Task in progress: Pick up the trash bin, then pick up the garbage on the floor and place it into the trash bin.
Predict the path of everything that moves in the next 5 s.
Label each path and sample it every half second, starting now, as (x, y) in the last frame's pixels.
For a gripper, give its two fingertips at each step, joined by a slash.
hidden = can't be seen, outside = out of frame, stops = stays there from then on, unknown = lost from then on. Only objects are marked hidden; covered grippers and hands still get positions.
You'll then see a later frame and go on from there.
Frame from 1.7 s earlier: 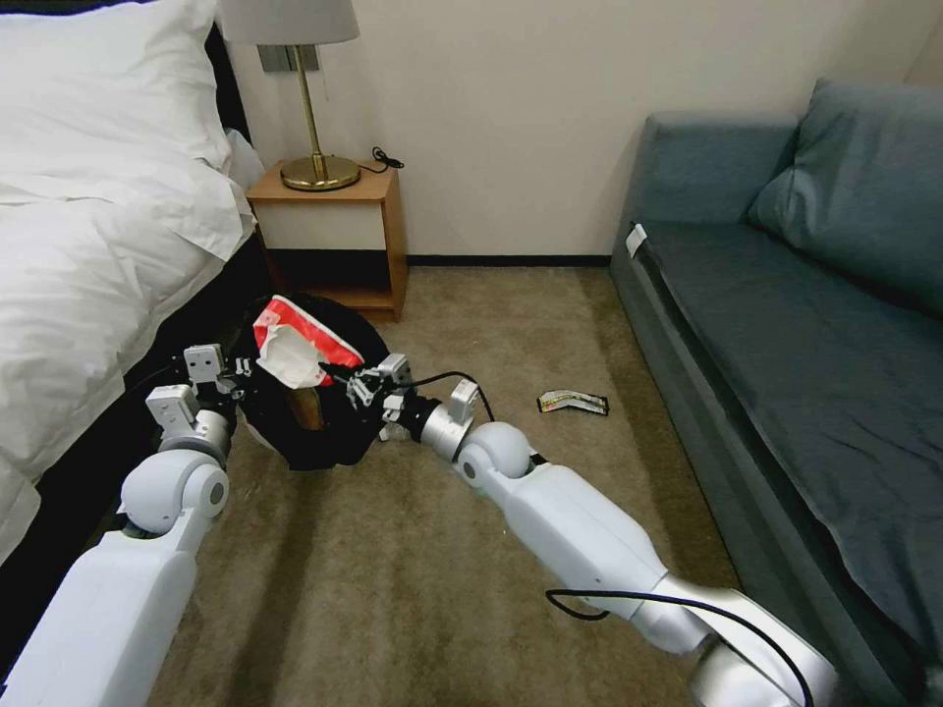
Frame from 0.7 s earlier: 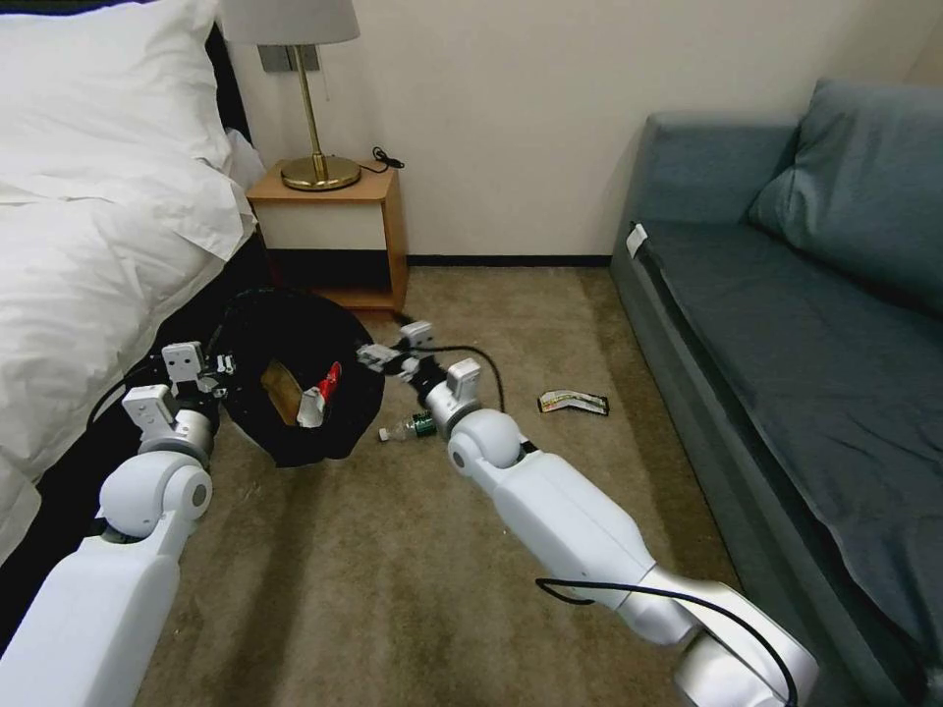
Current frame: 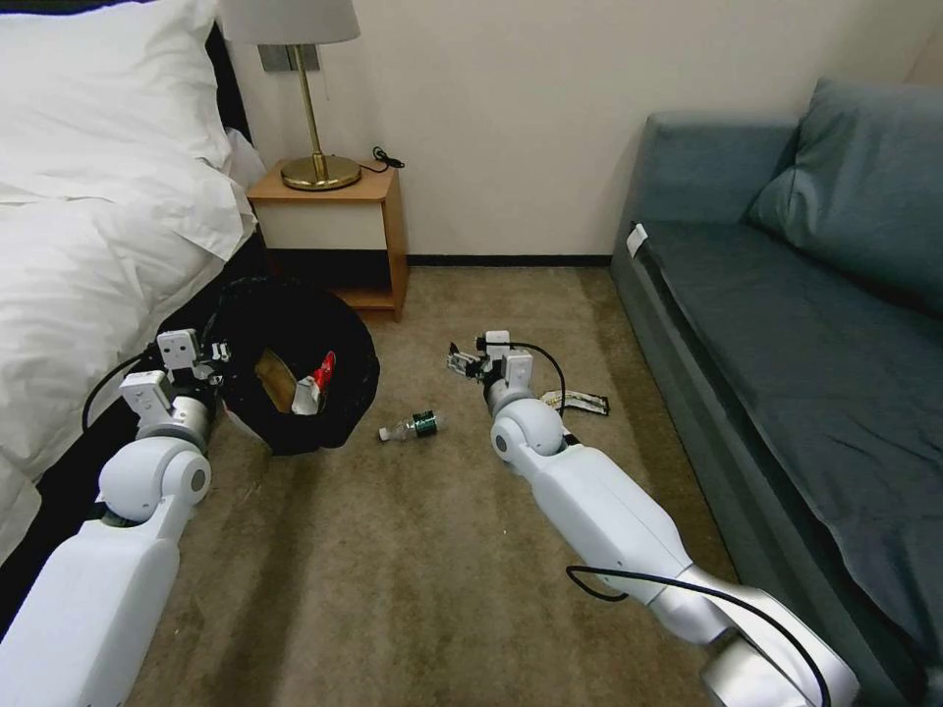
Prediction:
clear plastic bottle with green label: (411, 427) (411, 427) (411, 427) (411, 429) (411, 432) (409, 438) (407, 443) (407, 451) (406, 465) (403, 481) (402, 501)
flat printed snack wrapper: (573, 402) (573, 402) (573, 402) (574, 403) (576, 406) (575, 410) (576, 415) (578, 422) (582, 434) (584, 447) (589, 465)
robot's right gripper: (502, 344)/(453, 345) (511, 363)/(464, 366) (513, 367)/(467, 370) (513, 369)/(467, 372) (512, 370)/(466, 373) (509, 370)/(463, 373) (509, 372)/(463, 375) (508, 374)/(462, 378) stops

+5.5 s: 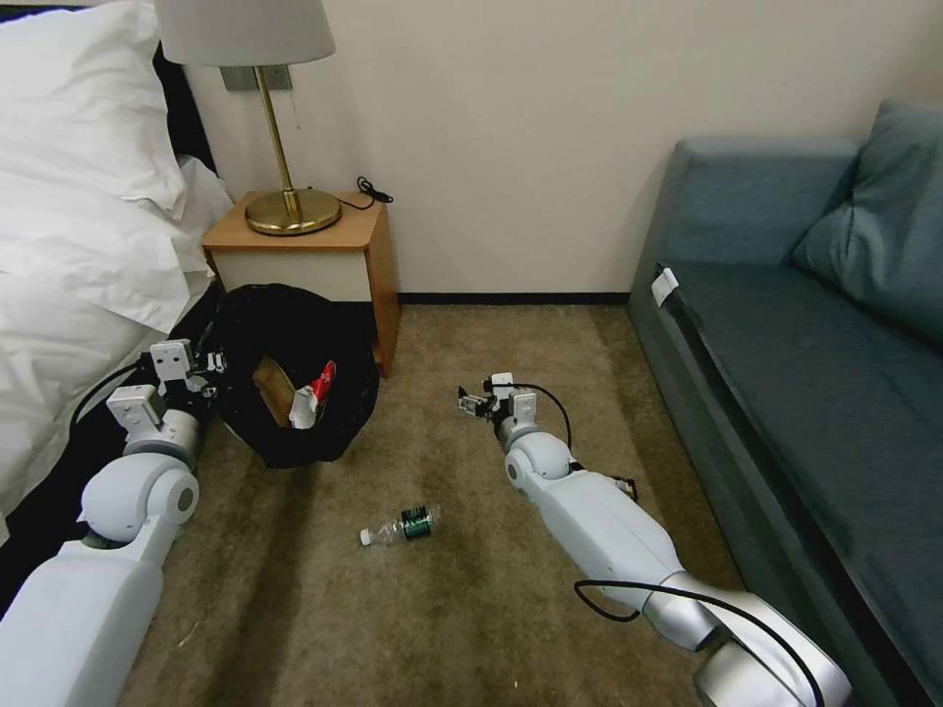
trash bin with black liner: (293, 376) (292, 380) (292, 385) (293, 390) (293, 395) (289, 406) (291, 409) (296, 411) stops
red and white paper bag: (311, 398) (309, 402) (309, 407) (309, 412) (309, 417) (304, 429) (305, 433) (310, 436) stops
clear plastic bottle with green label: (401, 527) (396, 561) (395, 572) (394, 583) (393, 594) (393, 594) (393, 594) (394, 593) (394, 593) (392, 595) (390, 586)
flat printed snack wrapper: (595, 488) (601, 517) (604, 526) (606, 536) (609, 545) stops
robot's left gripper: (216, 339)/(220, 339) (214, 343)/(217, 343) (219, 349)/(222, 348) (222, 358)/(225, 357) (212, 354)/(216, 354) (203, 368)/(206, 368) (214, 365)/(218, 365) (219, 366)/(223, 366) stops
robot's right gripper: (506, 384)/(461, 389) (506, 387)/(462, 393) (508, 392)/(464, 399) (502, 422)/(459, 437) (468, 485)/(426, 512) (442, 548)/(403, 589) (388, 576)/(350, 627) (391, 581)/(359, 633) (406, 572)/(377, 621) (412, 573)/(387, 615) (403, 584)/(393, 602)

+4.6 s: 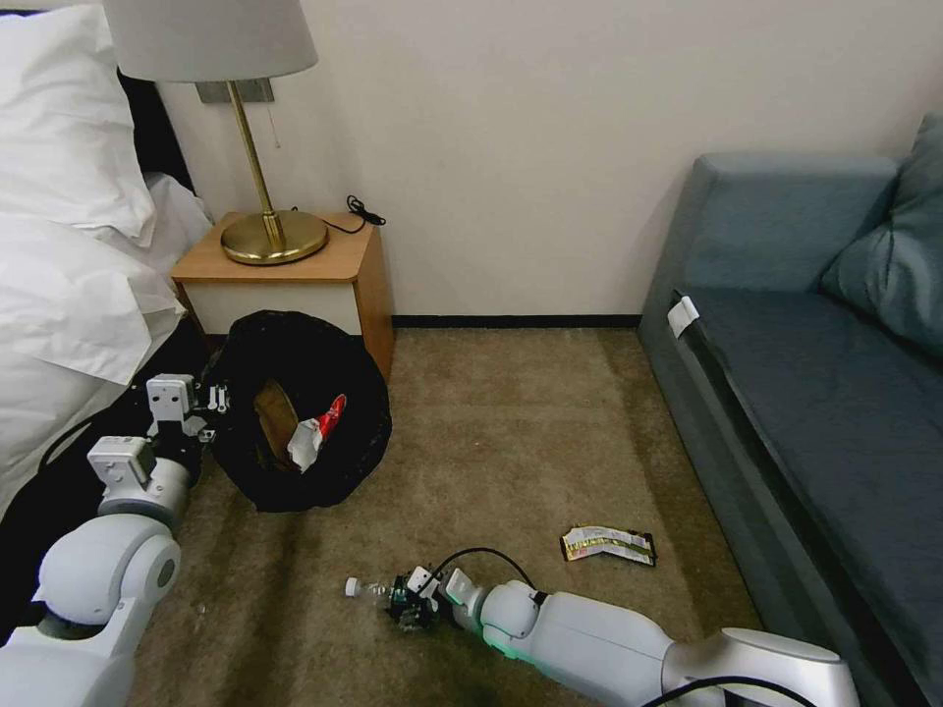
clear plastic bottle with green label: (392, 595) (389, 583) (404, 529) (460, 473) (483, 392) (455, 315) (360, 313) (301, 334) (295, 363) (288, 392) (288, 407)
robot's right gripper: (410, 575)/(389, 612) (401, 583)/(392, 598) (415, 534)/(407, 542) (463, 487)/(455, 493) (505, 405)/(496, 409) (454, 322)/(443, 326) (342, 306)/(329, 310) (303, 355)/(290, 360) (318, 355)/(281, 369) (344, 348)/(285, 369) (462, 358)/(412, 374)

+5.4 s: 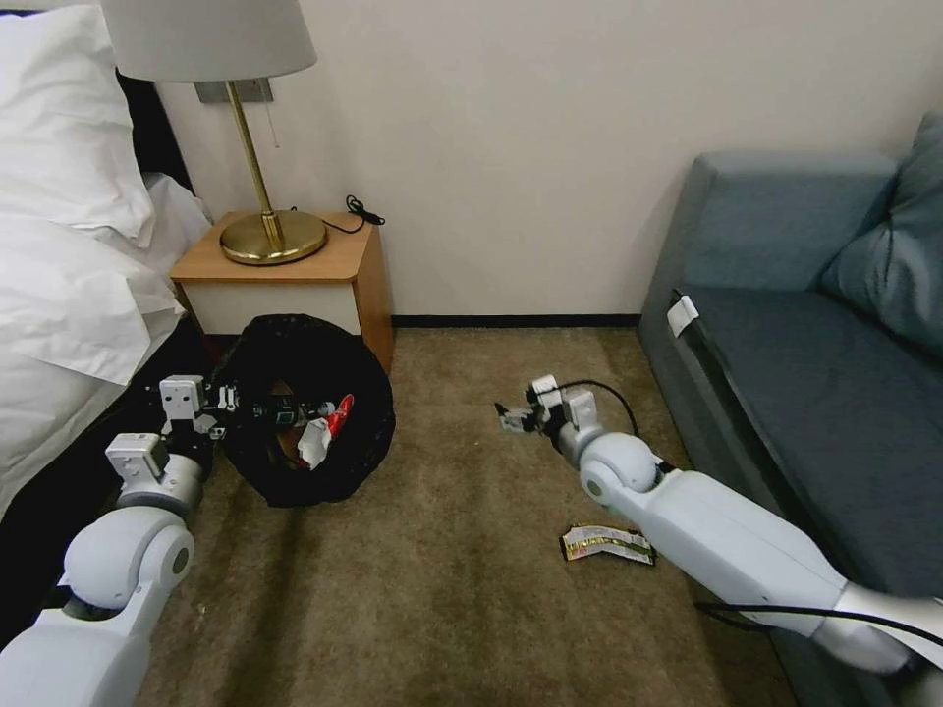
trash bin with black liner: (305, 411) (310, 417) (315, 422) (319, 426) stops
red and white paper bag: (323, 435) (328, 441) (332, 445) (334, 448) stops
clear plastic bottle with green label: (292, 411) (297, 417) (302, 422) (305, 426) stops
flat printed snack wrapper: (609, 545) (609, 545) (609, 545) (609, 545) (609, 545) (606, 542) (602, 539) (585, 537) (578, 506) (574, 469) (570, 432)
robot's left gripper: (230, 368)/(234, 368) (238, 374)/(241, 374) (242, 378)/(245, 378) (246, 382)/(249, 382) stops
robot's right gripper: (538, 383)/(492, 401) (581, 448)/(540, 474) (629, 491)/(590, 521) (644, 524)/(606, 555) (623, 534)/(587, 565) (618, 526)/(583, 555) (613, 527)/(584, 553) (594, 538)/(581, 550) (589, 544)/(589, 544) (589, 522)/(589, 523) (573, 415)/(573, 415)

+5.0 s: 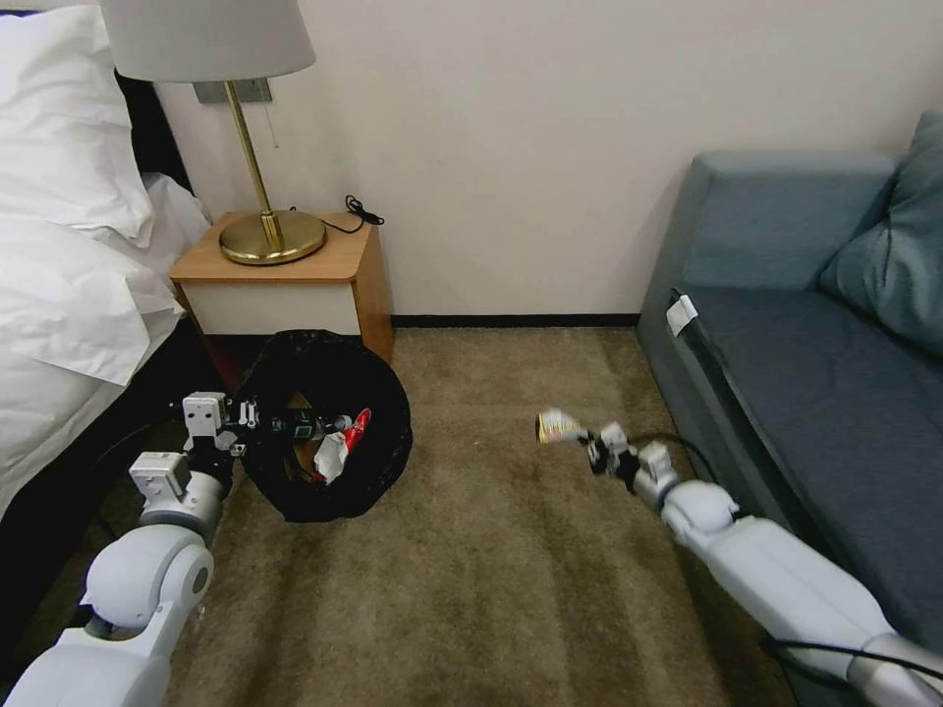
trash bin with black liner: (324, 426) (321, 418) (318, 411) (322, 409) (324, 411) (324, 413) (323, 416) (313, 432) (305, 455) (299, 465) (299, 462)
red and white paper bag: (339, 449) (338, 441) (338, 433) (344, 432) (346, 433) (347, 432) (348, 431) (350, 435) (346, 451) (339, 460) (338, 455)
clear plastic bottle with green label: (311, 426) (308, 419) (306, 412) (312, 412) (314, 414) (315, 428) (314, 446) (306, 460) (300, 474) (294, 483) (293, 477)
flat printed snack wrapper: (570, 432) (480, 366) (385, 303) (247, 309) (271, 348) (290, 392) (304, 436) (303, 453) (302, 478) (296, 488) (298, 480)
robot's left gripper: (251, 382)/(255, 382) (247, 377)/(250, 377) (246, 370)/(250, 370) (252, 370)/(255, 370) (253, 373)/(256, 373) (254, 375)/(257, 374) (250, 380)/(253, 380) (237, 409)/(240, 407) (240, 456)/(242, 454) (234, 475)/(237, 472) (214, 493)/(242, 470)
robot's right gripper: (573, 415)/(573, 415) (513, 336)/(513, 336) (385, 311)/(385, 311) (258, 331)/(257, 331) (281, 372)/(281, 372) (299, 368)/(276, 378) (321, 355)/(276, 374) (419, 294)/(378, 301) (485, 305)/(449, 311) (500, 322)/(464, 330) (502, 329)/(466, 338)

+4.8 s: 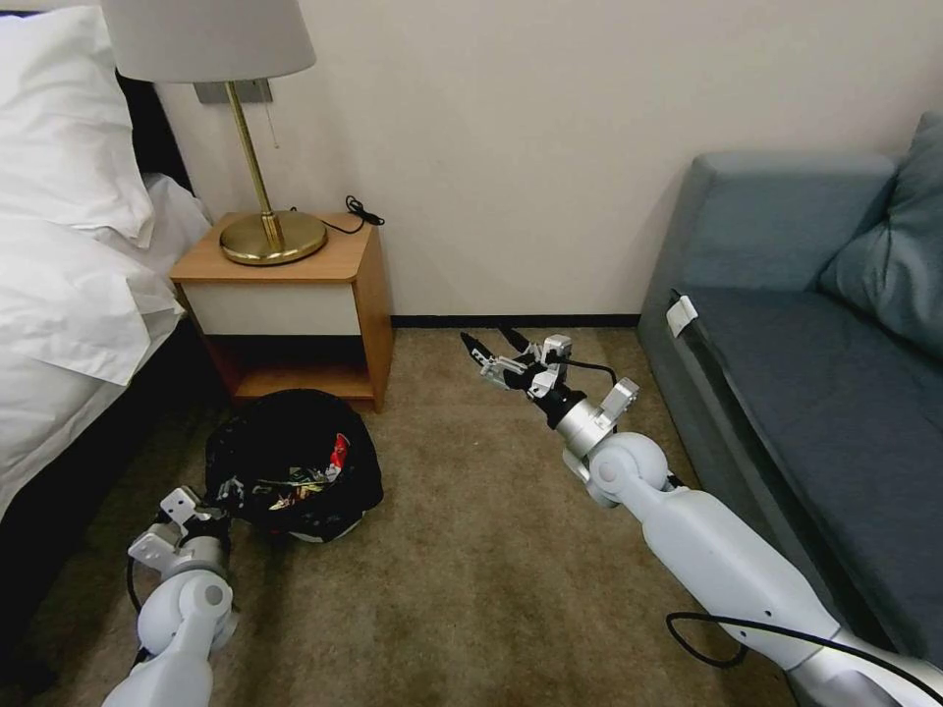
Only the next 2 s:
flat printed snack wrapper: (295, 488) (302, 470) stops
robot's left gripper: (221, 489)/(239, 473) (193, 493)/(240, 461) (168, 470)/(226, 440) (161, 416)/(230, 394) (162, 408)/(234, 389)
robot's right gripper: (501, 328)/(465, 337) (512, 332)/(474, 341) (546, 334)/(502, 339) (588, 361)/(539, 361) (596, 376)/(546, 376)

